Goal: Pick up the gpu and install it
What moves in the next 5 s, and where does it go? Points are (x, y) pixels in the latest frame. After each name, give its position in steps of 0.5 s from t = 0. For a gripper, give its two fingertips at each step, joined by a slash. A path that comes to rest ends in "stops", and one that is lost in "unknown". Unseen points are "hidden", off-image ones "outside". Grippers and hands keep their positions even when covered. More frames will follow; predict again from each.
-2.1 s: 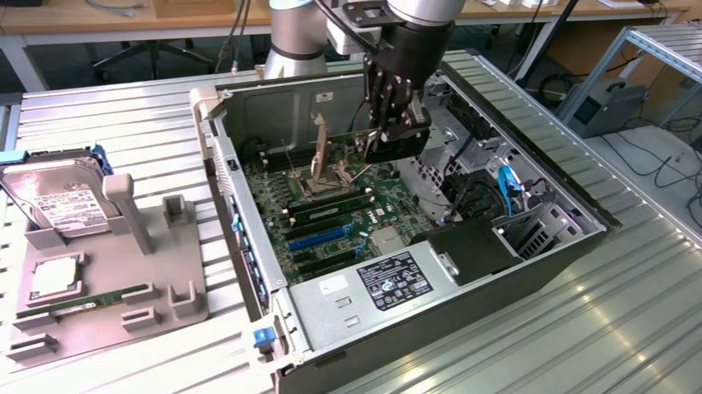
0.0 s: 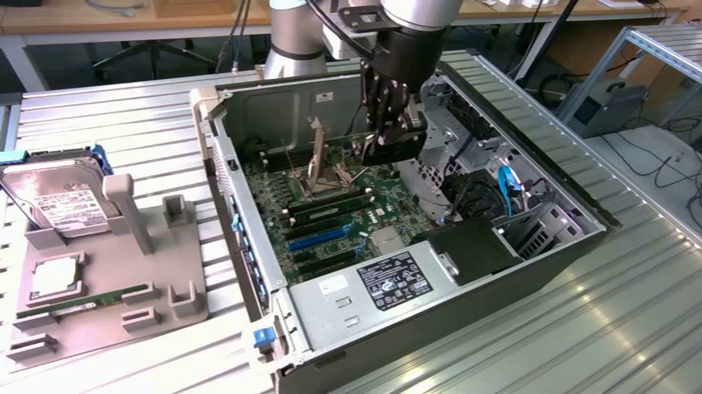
graphics card with metal bracket: (367, 152) (368, 155) (369, 157) (370, 159) (372, 161) (373, 164) (373, 166) (374, 168) stops
gripper: (372, 143)/(377, 152) (372, 145)/(377, 154) (373, 147)/(378, 157) (374, 150)/(379, 159) (375, 151)/(380, 161) (376, 153)/(381, 162) (376, 155)/(382, 164) (377, 157)/(382, 167) stops

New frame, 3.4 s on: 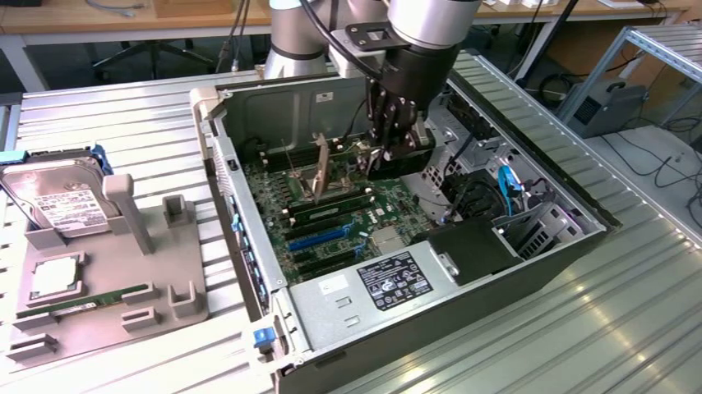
gripper: (377, 157)/(382, 166) (377, 159)/(383, 168) (378, 160)/(383, 170) (378, 162)/(383, 171) (378, 163)/(383, 173) (378, 164)/(383, 174) (378, 166)/(383, 175) (378, 167)/(383, 177) (378, 168)/(383, 178) stops

